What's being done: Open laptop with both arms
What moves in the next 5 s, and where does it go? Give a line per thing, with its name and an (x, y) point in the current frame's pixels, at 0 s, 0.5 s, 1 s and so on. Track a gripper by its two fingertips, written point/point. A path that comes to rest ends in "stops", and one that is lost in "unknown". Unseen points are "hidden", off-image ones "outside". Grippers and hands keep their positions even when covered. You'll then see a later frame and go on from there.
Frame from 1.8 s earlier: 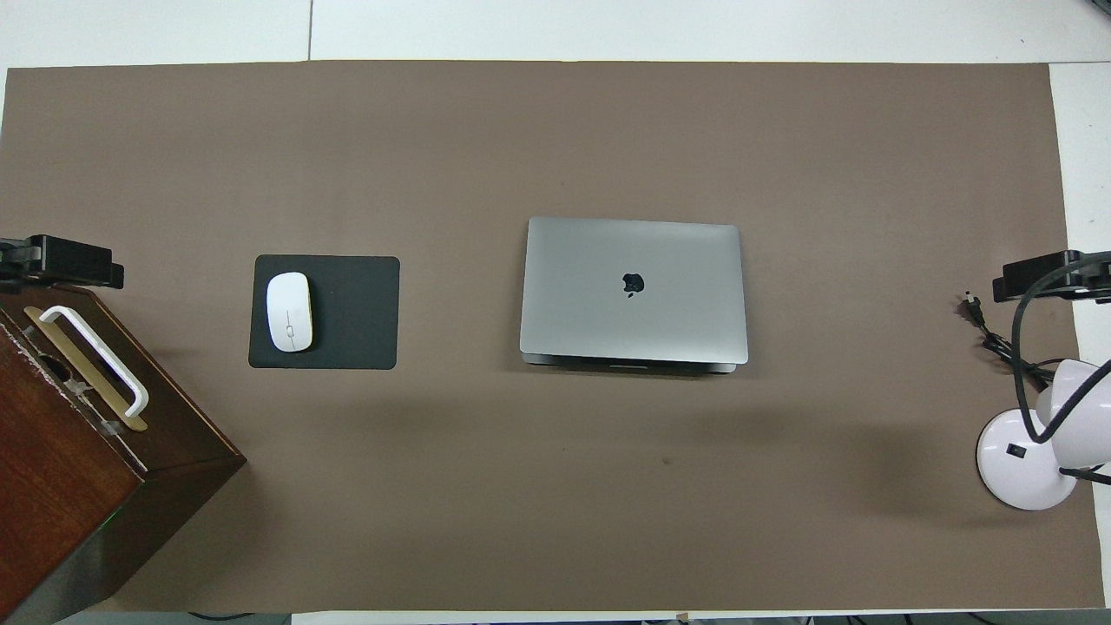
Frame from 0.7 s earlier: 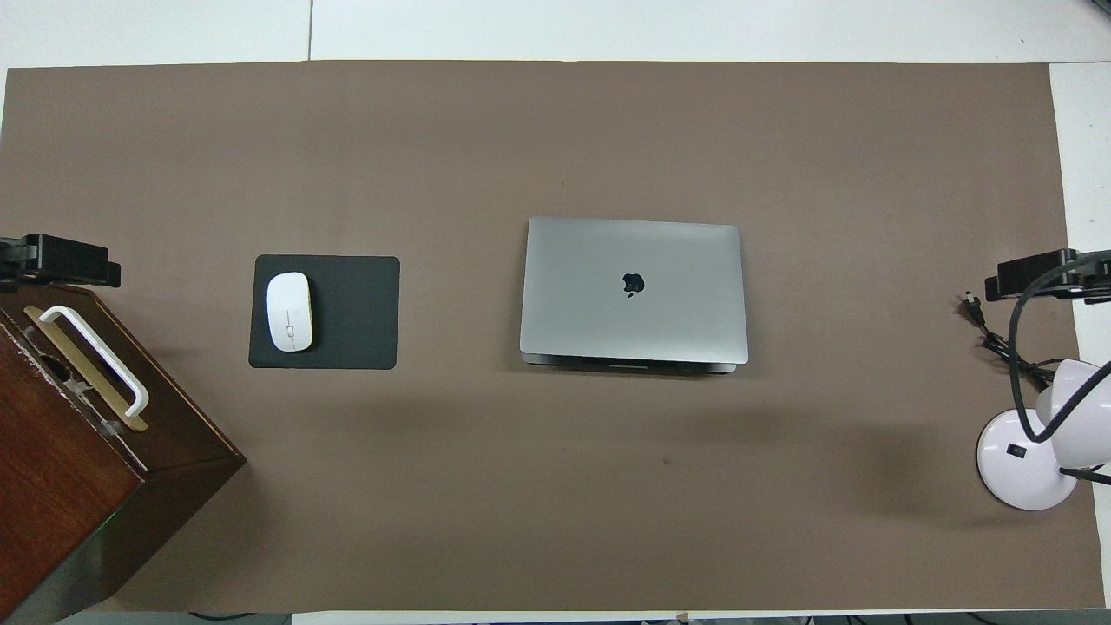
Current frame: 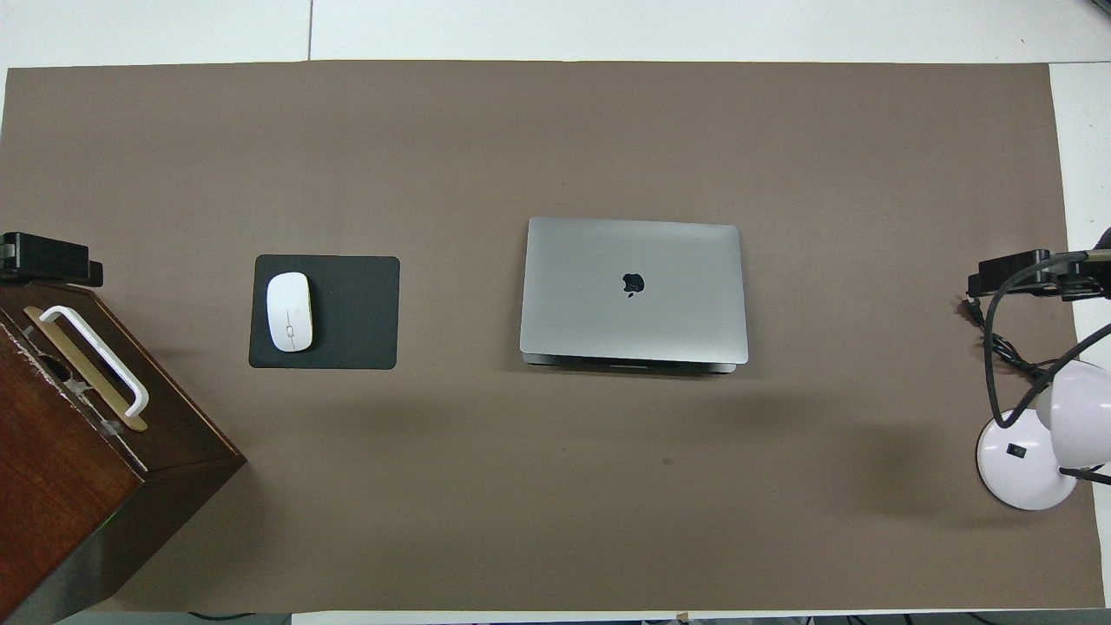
robot's left gripper: (90, 273)/outside (90, 272)/outside (86, 274)/(10, 281) (73, 275)/(72, 276) (123, 256)/(122, 256) (255, 258)/(255, 258) (385, 305)/(385, 305) (470, 334)/(469, 333) (491, 339)/(491, 339) (504, 346)/(503, 346) (509, 346)/(508, 346)
robot's right gripper: (1063, 288)/(975, 285) (1056, 286)/(969, 283) (976, 283)/(907, 249) (830, 298)/(784, 239) (740, 329)/(703, 266) (704, 358)/(669, 301) (697, 365)/(664, 312) (687, 368)/(655, 318) (686, 371)/(653, 322) (680, 376)/(648, 326) (670, 383)/(638, 333)

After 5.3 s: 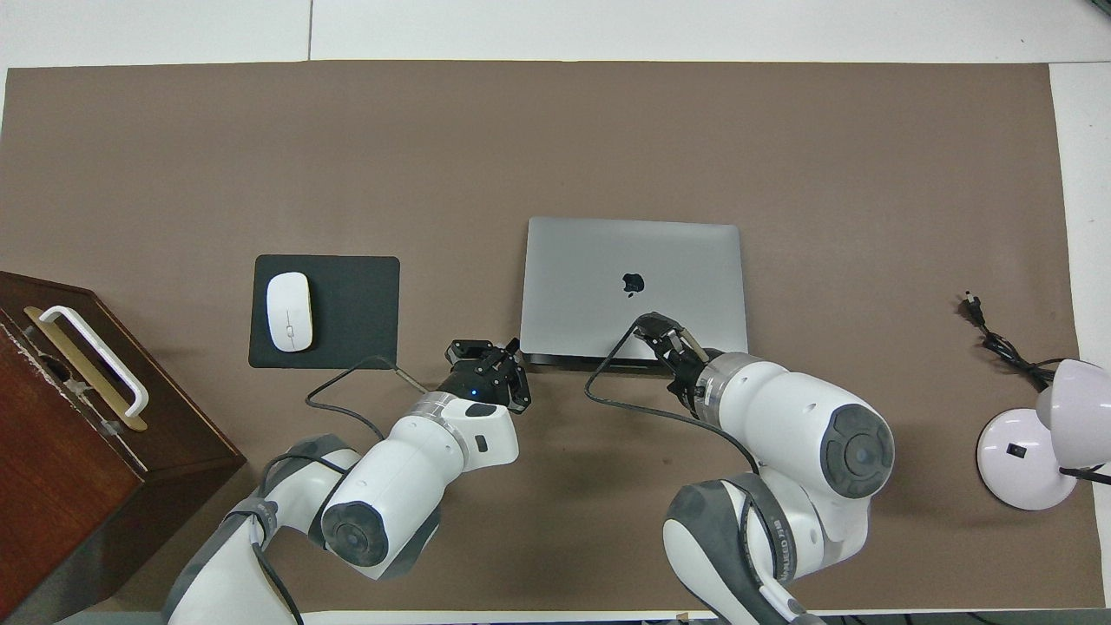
silver laptop: (634, 293) (634, 293) (634, 293) (636, 293) (637, 293) (638, 293) (634, 293) (636, 281) (639, 264) stops
robot's right gripper: (672, 381)/(641, 331) (673, 376)/(641, 327) (676, 351)/(645, 301) (675, 343)/(645, 292) (671, 326)/(640, 275) (665, 292)/(632, 242) (666, 240)/(631, 190) (681, 195)/(642, 146) (687, 178)/(647, 128) (670, 211)/(626, 159) (712, 205)/(660, 152)

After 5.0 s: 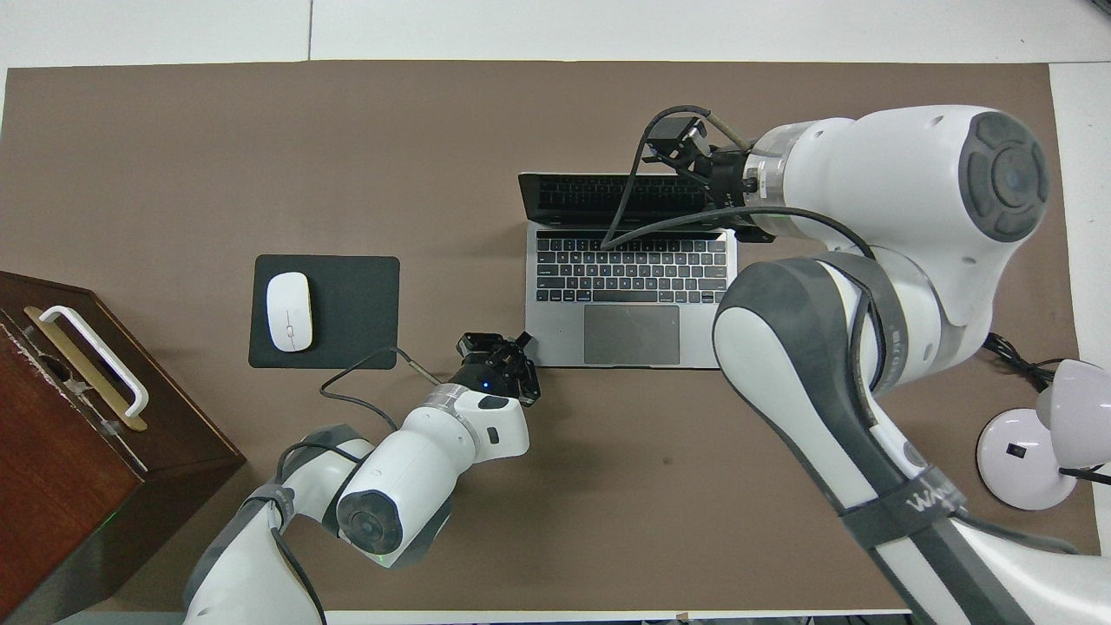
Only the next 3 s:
robot's left gripper: (525, 336)/(525, 336) (509, 314)/(509, 313) (446, 313)/(446, 312) (327, 299)/(319, 296) (253, 309)/(183, 290) (153, 295)/(54, 284) (107, 280)/(7, 277)
robot's right gripper: (701, 210)/(650, 155) (837, 187)/(767, 152) (1070, 208)/(972, 199) outside/(1028, 222) outside/(1055, 217) outside/(1040, 213) outside/(1024, 225)

